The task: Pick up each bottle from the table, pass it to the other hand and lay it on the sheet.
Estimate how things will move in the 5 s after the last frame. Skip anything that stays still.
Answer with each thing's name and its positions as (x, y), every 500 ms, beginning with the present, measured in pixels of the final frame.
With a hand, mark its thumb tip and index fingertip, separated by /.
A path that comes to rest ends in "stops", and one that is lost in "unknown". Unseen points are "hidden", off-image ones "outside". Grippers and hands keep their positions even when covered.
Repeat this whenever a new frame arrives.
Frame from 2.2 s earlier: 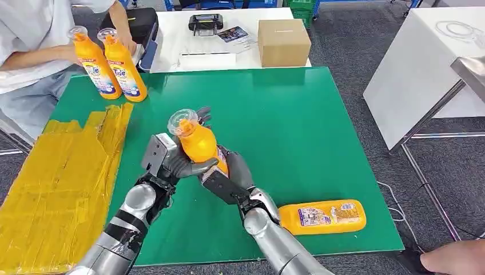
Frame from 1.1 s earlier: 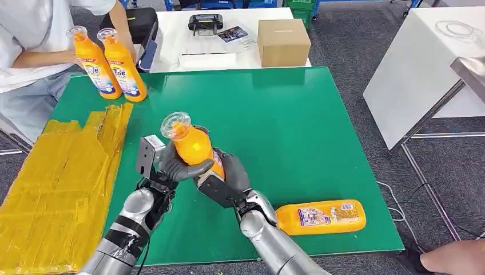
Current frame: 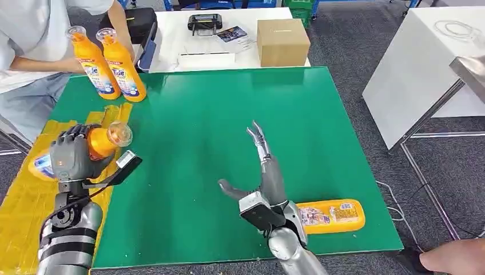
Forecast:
orange detergent bottle: (79, 152) (76, 173) (89, 182) (93, 181) (96, 177) stops
left robot hand: (108, 157)/(92, 127) (106, 180)/(101, 148) (112, 194)/(117, 161) (114, 197)/(119, 160) (115, 199)/(121, 157) (125, 189)/(105, 153) (125, 185)/(96, 150) (137, 191)/(114, 153) (160, 198)/(142, 160) (167, 199)/(152, 161) (169, 198)/(154, 161)
right robot hand: (220, 182)/(248, 128) (229, 175)/(262, 121) (229, 175)/(260, 119) (227, 175)/(257, 120) (226, 176)/(254, 120) (229, 184)/(248, 130) (241, 206)/(244, 155) (266, 233)/(260, 183) (296, 253)/(285, 205) (311, 236)/(303, 191) (314, 230)/(307, 186)

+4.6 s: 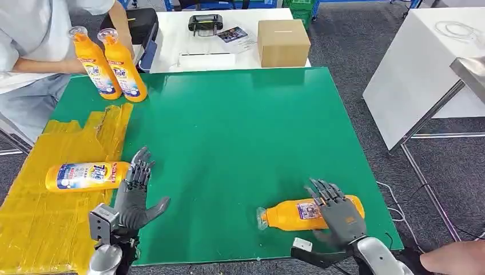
orange detergent bottle: (95, 175) (95, 175) (95, 175) (91, 178) (86, 181) (58, 158) (63, 76) (67, 75) stops
orange detergent bottle: (313, 213) (313, 212) (314, 208) (316, 205) (317, 202) (310, 193) (278, 168) (270, 162) (243, 164) (215, 167) (204, 168)
left robot hand: (168, 199)/(153, 161) (169, 198)/(154, 161) (170, 195)/(156, 157) (171, 195)/(157, 158) (172, 194)/(158, 158) (179, 195)/(168, 160) (206, 202)/(202, 165) (214, 200)/(212, 161) (216, 194)/(213, 153) (218, 188)/(214, 145) (218, 185)/(214, 148)
right robot hand: (314, 232)/(306, 187) (314, 230)/(307, 185) (324, 226)/(318, 181) (328, 223)/(324, 182) (332, 220)/(330, 184) (328, 215)/(328, 179) (295, 196)/(300, 158) (277, 189)/(290, 154) (249, 193)/(262, 160) (222, 198)/(235, 166) (211, 199)/(225, 169)
human hand on the left: (90, 62)/(99, 70) (90, 62)/(99, 70) (89, 60)/(96, 70) (80, 99)/(80, 113) (72, 139)/(64, 156) (56, 139)/(43, 161) (59, 81)/(72, 92) (47, 45)/(57, 38) (52, 51)/(62, 50) (57, 56)/(66, 61) (59, 60)/(68, 68)

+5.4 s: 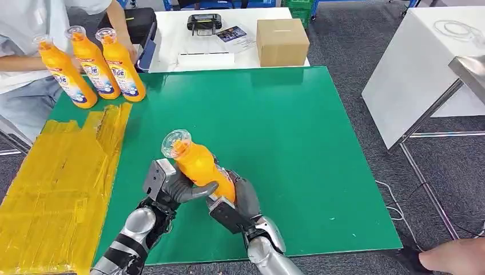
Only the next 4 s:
orange detergent bottle: (203, 169) (147, 159) (99, 155) (94, 177) (90, 184) (94, 173) stops
left robot hand: (217, 184)/(214, 157) (162, 173)/(155, 143) (116, 169)/(108, 137) (110, 192)/(112, 161) (102, 201)/(109, 169) (103, 198)/(107, 160) (120, 193)/(101, 156) (142, 195)/(124, 162) (165, 198)/(154, 170)
right robot hand: (210, 199)/(226, 171) (236, 194)/(265, 159) (261, 187)/(300, 147) (273, 185)/(312, 144) (278, 185)/(317, 144) (279, 185)/(318, 144) (277, 186)/(317, 144) (273, 196)/(312, 159) (269, 207)/(307, 176)
human hand on the left: (59, 62)/(68, 70) (62, 72)/(72, 81) (64, 81)/(74, 90) stops

